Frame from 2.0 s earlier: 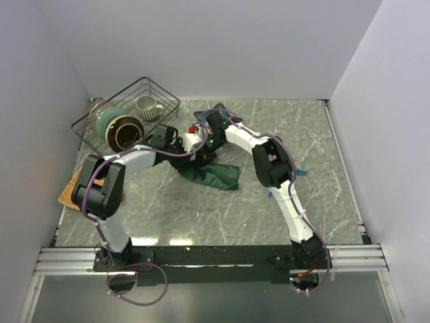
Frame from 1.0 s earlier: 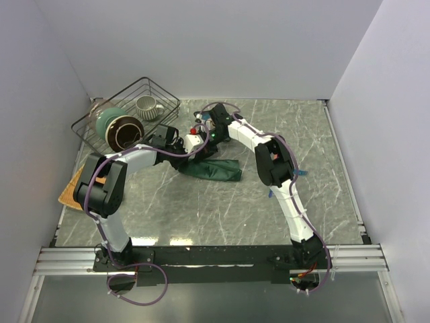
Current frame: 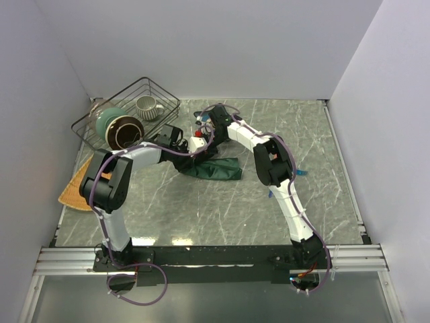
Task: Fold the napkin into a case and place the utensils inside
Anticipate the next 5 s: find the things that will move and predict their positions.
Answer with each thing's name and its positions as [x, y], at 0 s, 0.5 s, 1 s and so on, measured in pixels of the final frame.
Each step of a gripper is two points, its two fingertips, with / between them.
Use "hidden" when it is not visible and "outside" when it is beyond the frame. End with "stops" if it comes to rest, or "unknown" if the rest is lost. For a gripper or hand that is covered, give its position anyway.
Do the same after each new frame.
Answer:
dark green napkin: [211, 169] [210, 168] [210, 168] [210, 167] [210, 166] [208, 171] [202, 187] [200, 191] stops
robot's left gripper: [191, 167]/[191, 167] [190, 168]/[190, 168] [191, 168]/[191, 168] [191, 168]/[191, 168] [191, 168]/[191, 168] [181, 158]/[185, 164] [179, 160]/[183, 167] [187, 181]/[188, 186] [186, 189]/[187, 190] stops
robot's right gripper: [196, 163]/[196, 163] [193, 163]/[196, 164] [201, 166]/[209, 166] [209, 169]/[211, 169] [209, 160]/[209, 160] [208, 165]/[208, 165] [202, 186]/[202, 186] [199, 190]/[199, 190] [196, 184]/[204, 186] [221, 185]/[229, 185] [223, 187]/[226, 187]

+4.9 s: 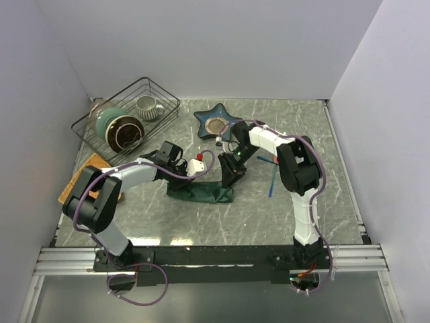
robot's left gripper: [188, 188]/[188, 189] [188, 187]/[188, 188] [188, 187]/[188, 188] [188, 187]/[188, 188] [188, 187]/[188, 189] [188, 188]/[188, 189] [187, 185]/[188, 189] [190, 171]/[193, 177] [189, 183]/[190, 185] [184, 176]/[187, 180] [173, 175]/[176, 180]
robot's right gripper: [223, 187]/[227, 187] [219, 185]/[225, 184] [228, 188]/[234, 187] [219, 185]/[225, 183] [218, 190]/[223, 188] [219, 185]/[219, 185] [220, 185]/[220, 185] [220, 188]/[220, 188] stops

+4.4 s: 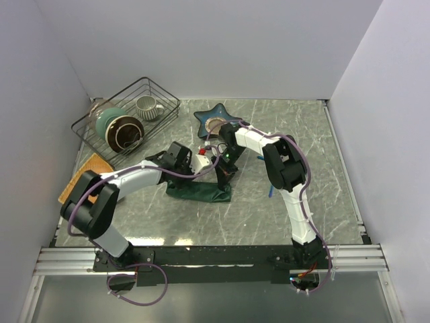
robot's left gripper: [185, 180]/[187, 184] [173, 173]/[177, 179] [173, 177]/[177, 182] [175, 178]/[179, 183] [176, 178]/[180, 183] [178, 178]/[180, 182] [181, 180]/[181, 181] [181, 185]/[183, 187] [186, 163]/[193, 173] [205, 188]/[207, 188] [202, 189]/[202, 189]

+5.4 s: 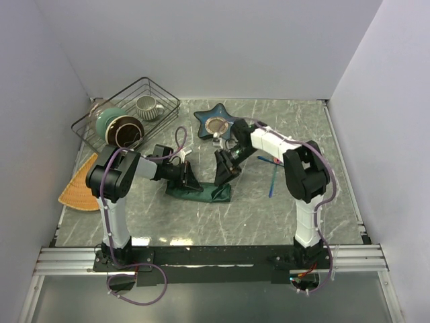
dark green napkin: [198, 192] [198, 191] [198, 191] [198, 191] [198, 191] [198, 191] [198, 191] [198, 192] [201, 186] [206, 173] [208, 168]
robot's left gripper: [202, 189]/[202, 189] [201, 189]/[203, 188] [190, 153]/[194, 158] [192, 178]/[195, 184] [196, 185]/[196, 187] [193, 186]/[193, 186] [196, 184]/[196, 184] [195, 184]/[195, 184] [195, 184]/[195, 184] [184, 159]/[189, 173] [153, 141]/[168, 153]
robot's right gripper: [215, 186]/[218, 186] [215, 193]/[217, 194] [215, 192]/[217, 193] [215, 193]/[216, 193] [215, 193]/[216, 193] [215, 183]/[221, 184] [203, 173]/[211, 169] [200, 188]/[206, 183] [200, 187]/[201, 186] [204, 180]/[204, 180] [210, 165]/[210, 165]

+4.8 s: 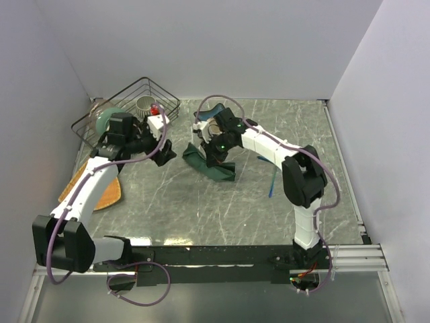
dark green napkin: [209, 166] [208, 171] [204, 181] [202, 189] [202, 191] [202, 191] [202, 192] [201, 191] [202, 186] [204, 180] [214, 184]
robot's left gripper: [163, 138]/[176, 154] [143, 145]/[159, 153] [143, 153]/[159, 160] [144, 161]/[160, 168] [146, 163]/[161, 171] [171, 170]/[178, 173] [190, 189]/[190, 189] [187, 198]/[189, 198] [176, 166]/[182, 170] [175, 177]/[176, 179] [204, 206]/[205, 208]
robot's right gripper: [208, 166]/[208, 166] [208, 177]/[208, 177] [206, 187]/[206, 187] [207, 199]/[206, 192] [208, 213]/[205, 192] [210, 192]/[218, 172] [214, 198]/[220, 196] [218, 201]/[224, 201] [220, 179]/[226, 174] [226, 162]/[234, 157] [248, 176]/[254, 175]

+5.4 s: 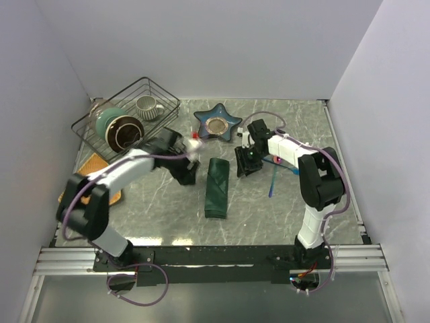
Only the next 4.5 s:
blue metallic fork: [283, 166] [283, 166] [283, 166] [283, 166] [283, 166] [283, 166] [286, 159] [259, 161] [238, 158] [226, 176]
robot's left gripper: [189, 175]/[195, 184] [173, 121]/[189, 135] [178, 131]/[192, 141] [177, 130]/[192, 136] [175, 131]/[190, 136] [174, 131]/[190, 136] [174, 131]/[189, 136] [175, 130]/[189, 138] [176, 144]/[187, 152] [199, 141]/[205, 147]
robot's right gripper: [238, 176]/[246, 174] [279, 156]/[294, 148] [298, 167]/[310, 163] [298, 171]/[310, 178] [298, 172]/[305, 179] [301, 170]/[304, 175] [307, 165]/[307, 165] [284, 152]/[284, 152] [252, 127]/[252, 127] [231, 155]/[231, 155]

